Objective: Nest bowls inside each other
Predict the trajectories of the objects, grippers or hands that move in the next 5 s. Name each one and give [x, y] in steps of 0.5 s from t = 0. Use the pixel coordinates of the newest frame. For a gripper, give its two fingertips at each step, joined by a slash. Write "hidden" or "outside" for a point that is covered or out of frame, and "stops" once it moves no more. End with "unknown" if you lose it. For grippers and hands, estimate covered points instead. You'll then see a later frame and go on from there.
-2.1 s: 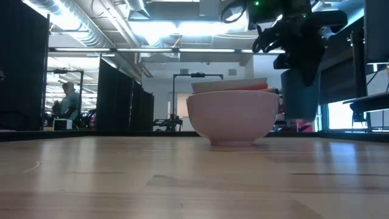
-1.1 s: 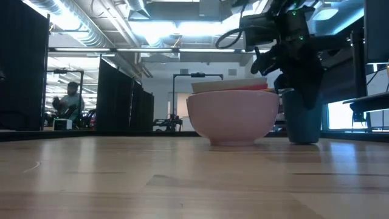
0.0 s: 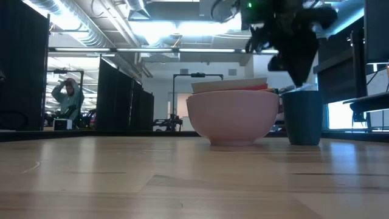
robot's right gripper: [302, 74]/[299, 77] [249, 4]/[249, 5] outside outside outside [306, 16]/[306, 16] [299, 42]/[299, 42] [303, 51]/[303, 51] [302, 47]/[302, 47] [300, 55]/[300, 55] [300, 56]/[300, 56]

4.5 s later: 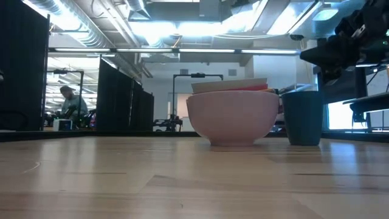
robot's left gripper: outside outside outside outside outside outside outside outside [104, 28]/[94, 15] [108, 55]/[102, 47] [108, 63]/[103, 55]
robot's right gripper: [300, 55]/[300, 55] [300, 56]/[300, 56] [300, 56]/[300, 56] [307, 48]/[307, 48] stops

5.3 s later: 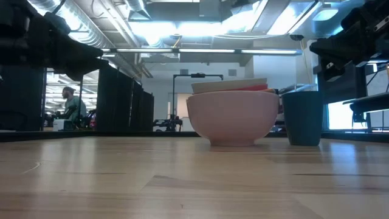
robot's left gripper: [108, 63]/[102, 54] [104, 57]/[93, 47] [102, 55]/[90, 45] stops

